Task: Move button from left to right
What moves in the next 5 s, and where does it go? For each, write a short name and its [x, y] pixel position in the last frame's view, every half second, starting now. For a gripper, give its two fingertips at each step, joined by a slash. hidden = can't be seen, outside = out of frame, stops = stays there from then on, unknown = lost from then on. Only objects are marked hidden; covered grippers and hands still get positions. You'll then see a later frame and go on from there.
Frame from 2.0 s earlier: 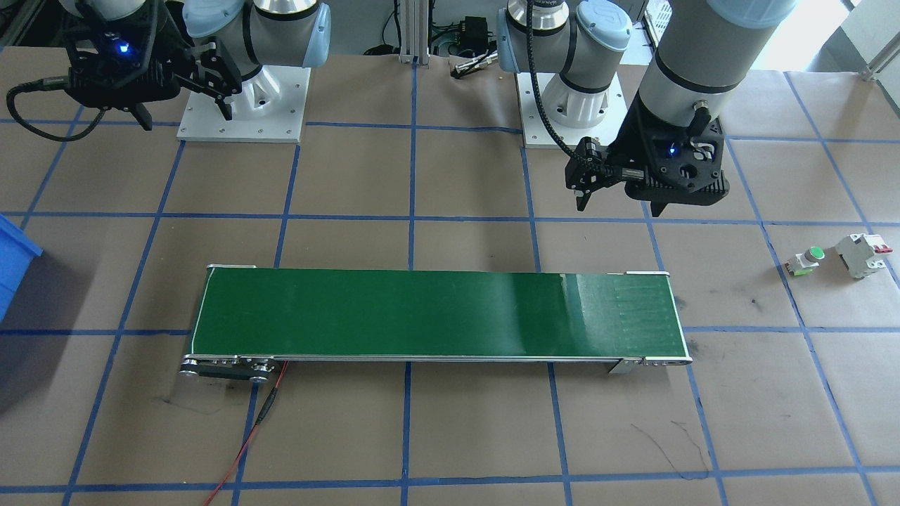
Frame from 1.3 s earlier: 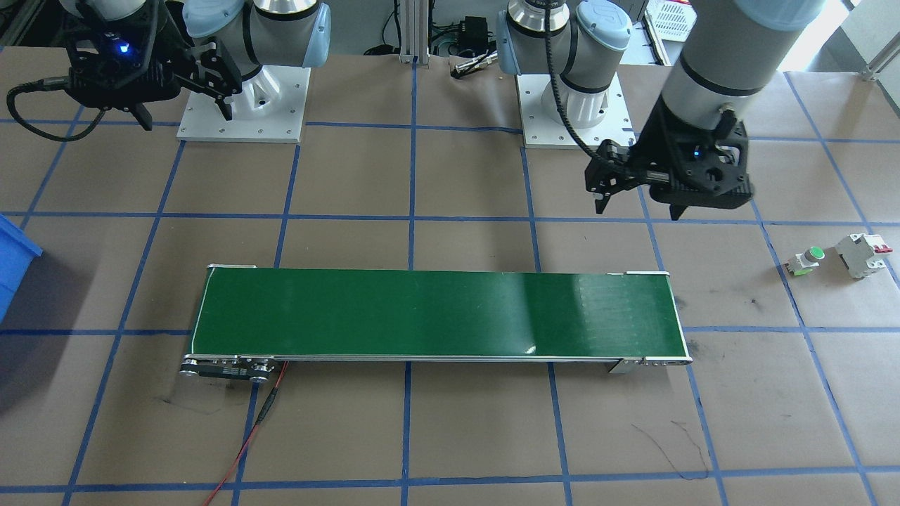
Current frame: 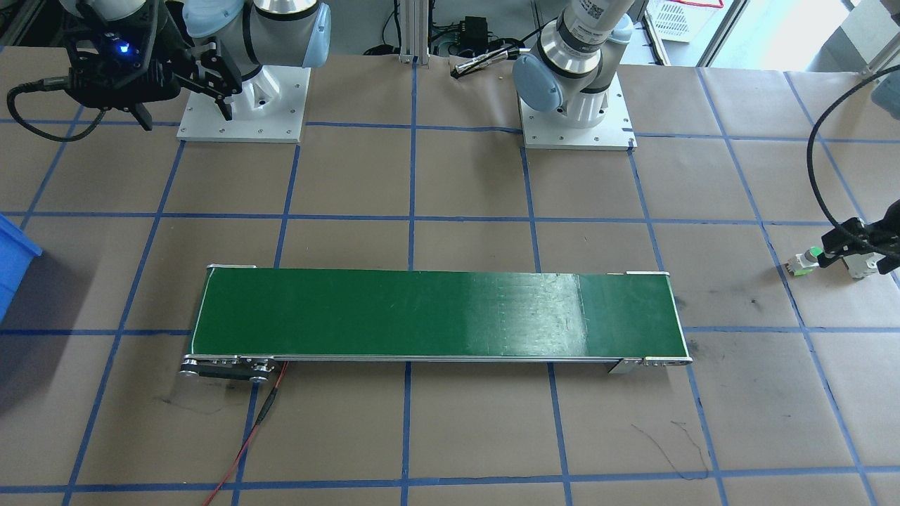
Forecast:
green push button: [804, 261] [804, 261] [804, 261] [804, 261] [804, 261] [808, 261] [790, 266] [757, 276] [724, 286] [697, 295] [672, 304]
right gripper: [821, 266]/[883, 273] [803, 264]/[858, 269] [794, 262]/[842, 266] [789, 260]/[830, 264] [785, 260]/[823, 264] [790, 260]/[823, 263] [773, 266]/[806, 268] [739, 275]/[773, 277] [705, 285]/[740, 285] [678, 292]/[712, 294] [655, 299]/[687, 303]

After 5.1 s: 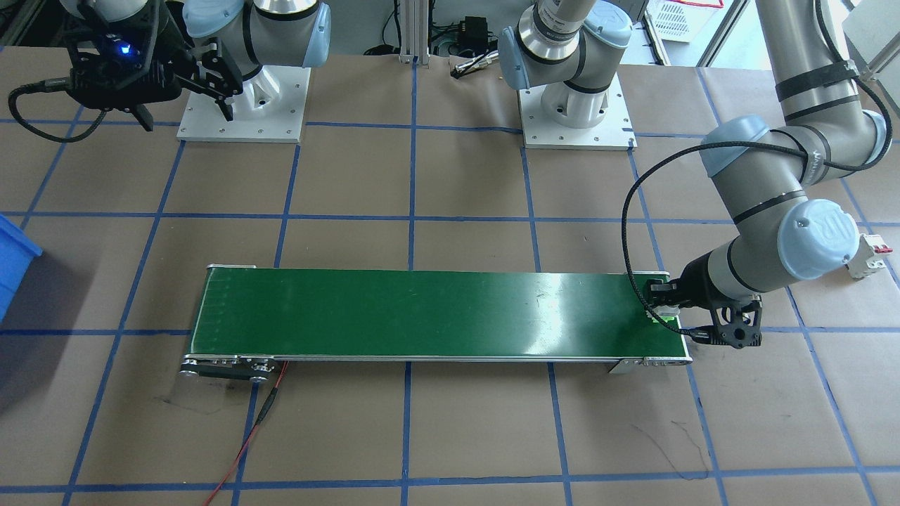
green push button: [665, 306] [642, 307] [619, 308] [586, 308] [550, 308] [517, 307] [483, 307] [450, 306] [418, 306] [386, 305] [351, 305]
left gripper: [229, 119]/[150, 131] [229, 155]/[151, 167] [229, 190]/[152, 203] [246, 240]/[178, 255] [264, 290]/[208, 307] [264, 290]/[210, 308] [264, 290]/[212, 310] [267, 290]/[216, 308] [274, 291]/[222, 303] [281, 292]/[227, 297] [287, 296]/[243, 299]
right gripper: [648, 301]/[679, 305] [623, 277]/[666, 281] [599, 254]/[654, 257] [595, 235]/[652, 240] [597, 219]/[653, 228] [601, 222]/[657, 228] [606, 225]/[661, 229] [610, 227]/[665, 229] [612, 228]/[669, 229] stops

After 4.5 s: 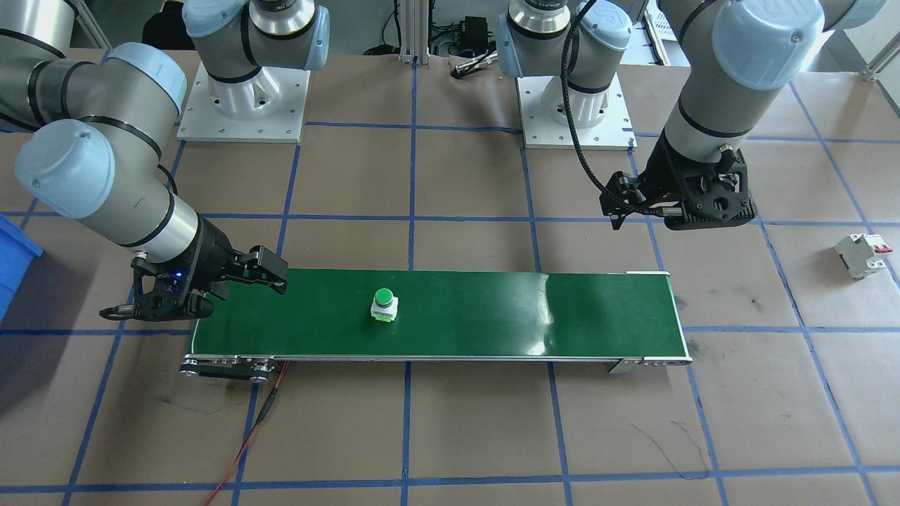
green push button: [384, 305] [348, 305] [313, 305] [277, 306] [242, 307] [162, 311] [65, 316] hidden hidden hidden hidden
left gripper: [281, 292]/[228, 297] [287, 296]/[244, 299] [293, 300]/[261, 301] [287, 303]/[262, 303] [254, 304]/[227, 305] [174, 307]/[144, 310] [75, 311]/[44, 315] outside outside outside outside

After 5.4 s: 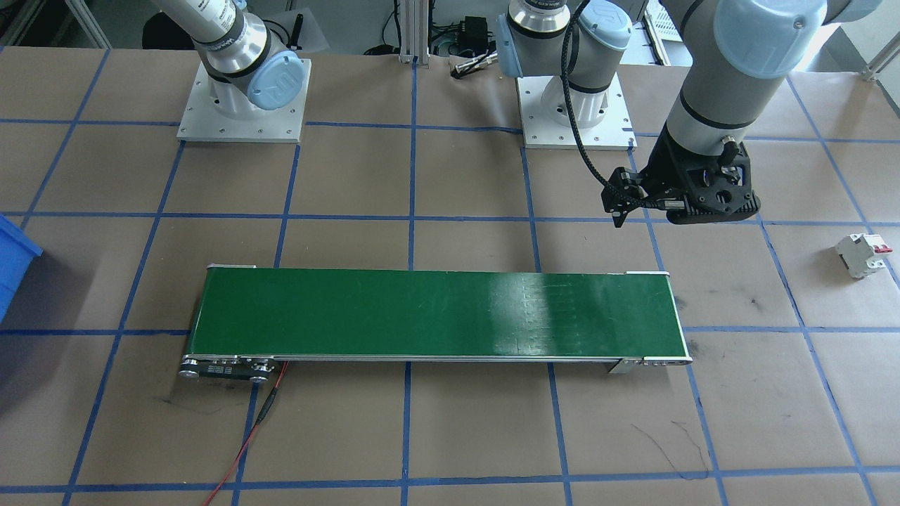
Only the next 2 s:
left gripper: outside [39, 198]/[0, 201] [79, 197]/[32, 202] [154, 196]/[91, 203] [228, 194]/[151, 205]
right gripper: [617, 226]/[675, 225] [619, 224]/[679, 220] [615, 224]/[677, 220] [607, 226]/[671, 223] [598, 227]/[665, 226]

